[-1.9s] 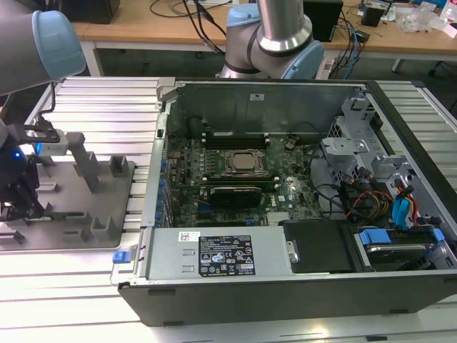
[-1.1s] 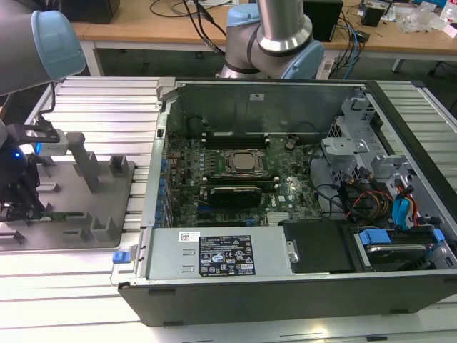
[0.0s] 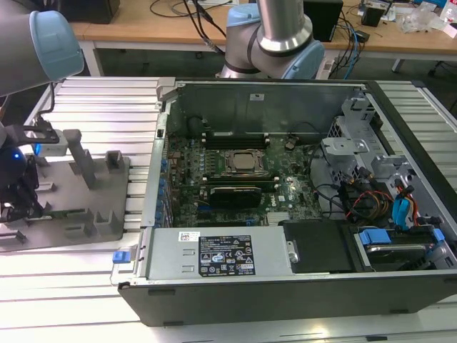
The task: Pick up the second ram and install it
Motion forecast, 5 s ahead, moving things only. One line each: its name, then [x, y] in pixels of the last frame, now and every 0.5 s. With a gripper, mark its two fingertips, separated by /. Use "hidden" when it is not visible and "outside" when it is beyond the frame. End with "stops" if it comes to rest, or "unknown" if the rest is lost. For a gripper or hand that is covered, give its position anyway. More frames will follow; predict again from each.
green RAM stick: [46, 214] [46, 215] [46, 215] [46, 215] [46, 215] [46, 214] [45, 213] [43, 211] [42, 209] [41, 207] [40, 205]
gripper: [28, 231]/[28, 231] [29, 232]/[29, 232] [29, 232]/[29, 232] [28, 231]/[28, 231] [28, 231]/[28, 231] [28, 231]/[28, 231] [26, 229]/[26, 229] [23, 226]/[23, 226] [22, 225]/[22, 225] [20, 223]/[20, 223] [19, 221]/[19, 221]

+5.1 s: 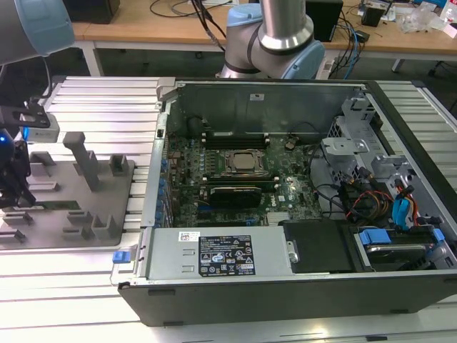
green RAM stick: [40, 205] [39, 202] [37, 200] [36, 197] [34, 195] [32, 191] [29, 187] [27, 184] [26, 181] [24, 177] [22, 172]
gripper: [18, 221]/[18, 221] [16, 218]/[16, 218] [13, 215]/[13, 215] [11, 213]/[11, 213] [9, 211]/[9, 211] [5, 206]/[5, 206] [2, 202]/[2, 202] outside outside outside outside

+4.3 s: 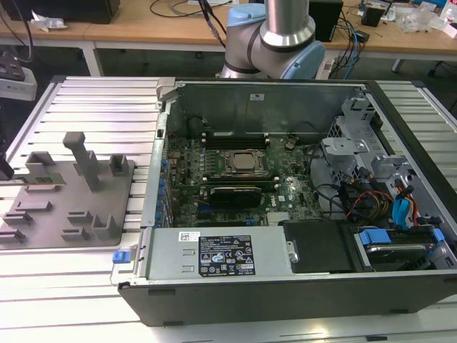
green RAM stick: [25, 179] [23, 174] [21, 169] [20, 165] [18, 160] [16, 154] [15, 146] [13, 139] [12, 133] [11, 128] [9, 119]

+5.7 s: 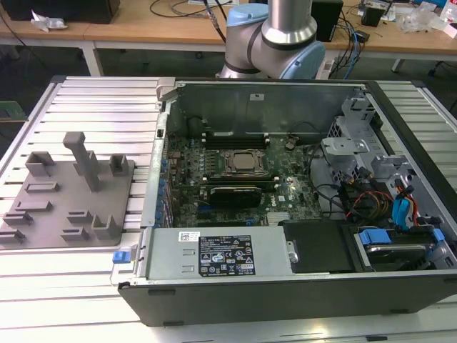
green RAM stick: [8, 111] [11, 111] [15, 111] [20, 111] [27, 111] [36, 112] [49, 112] [61, 112] [73, 112] [86, 112] [101, 113]
gripper: outside outside outside outside outside [11, 129]/[11, 129] [22, 129]/[22, 129] [35, 129]/[35, 129] [49, 129]/[49, 129] [66, 129]/[66, 129] [78, 129]/[78, 129]

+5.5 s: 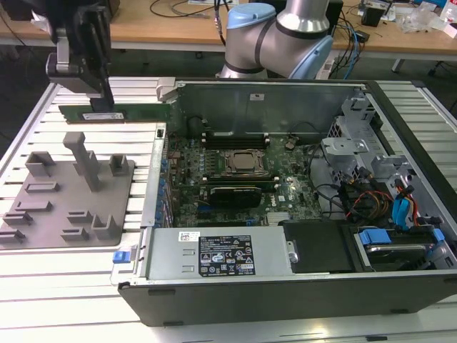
green RAM stick: [115, 113] [132, 113] [148, 114] [164, 115] [184, 117] [204, 120] [225, 122] [245, 125] [253, 127] [251, 130] [249, 138]
gripper: [97, 129]/[97, 129] [111, 129]/[111, 129] [126, 130]/[126, 130] [149, 130]/[149, 130] [180, 130]/[180, 130] [205, 131]/[205, 131] [226, 132]/[226, 132] [239, 136]/[239, 136] [239, 138]/[239, 138] [238, 141]/[238, 141] [236, 150]/[236, 150]

